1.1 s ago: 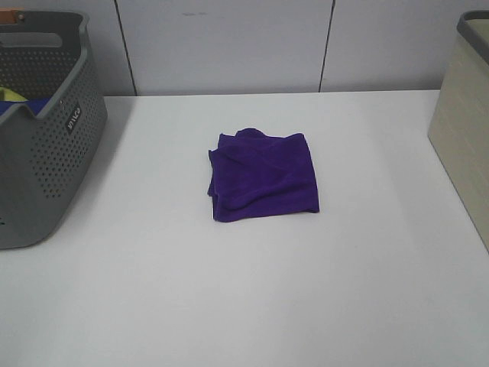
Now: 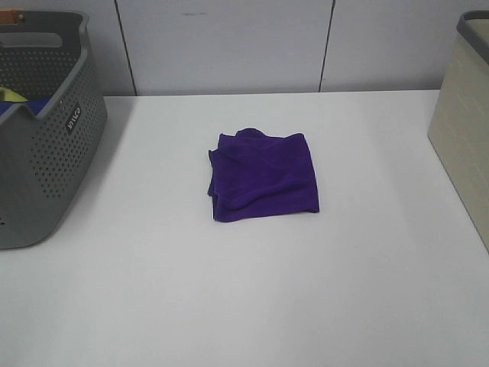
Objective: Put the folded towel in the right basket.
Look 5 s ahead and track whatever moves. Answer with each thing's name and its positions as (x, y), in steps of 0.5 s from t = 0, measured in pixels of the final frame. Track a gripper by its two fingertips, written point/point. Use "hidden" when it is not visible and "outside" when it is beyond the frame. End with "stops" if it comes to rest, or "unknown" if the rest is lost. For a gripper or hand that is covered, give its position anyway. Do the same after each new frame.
folded purple towel: (264, 176) (264, 176) (264, 176) (264, 176) (264, 176) (264, 176) (264, 176) (264, 176) (264, 176) (264, 176) (246, 178)
black robot gripper: outside outside outside outside outside outside outside (316, 122)/(377, 151) (274, 128)/(322, 154) (282, 153)/(329, 170) (269, 163)/(296, 173)

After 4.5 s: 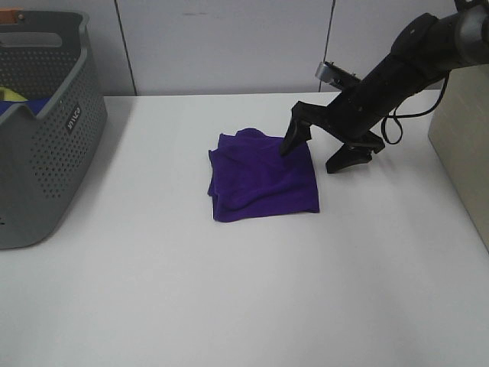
folded purple towel: (264, 176) (245, 178) (226, 180) (239, 158) (296, 85) hidden hidden hidden hidden hidden hidden
black robot gripper: (283, 154)/(329, 171) (268, 164)/(294, 173) (253, 174)/(259, 174) (258, 143)/(263, 144) (293, 44)/(297, 44) outside outside outside outside outside outside

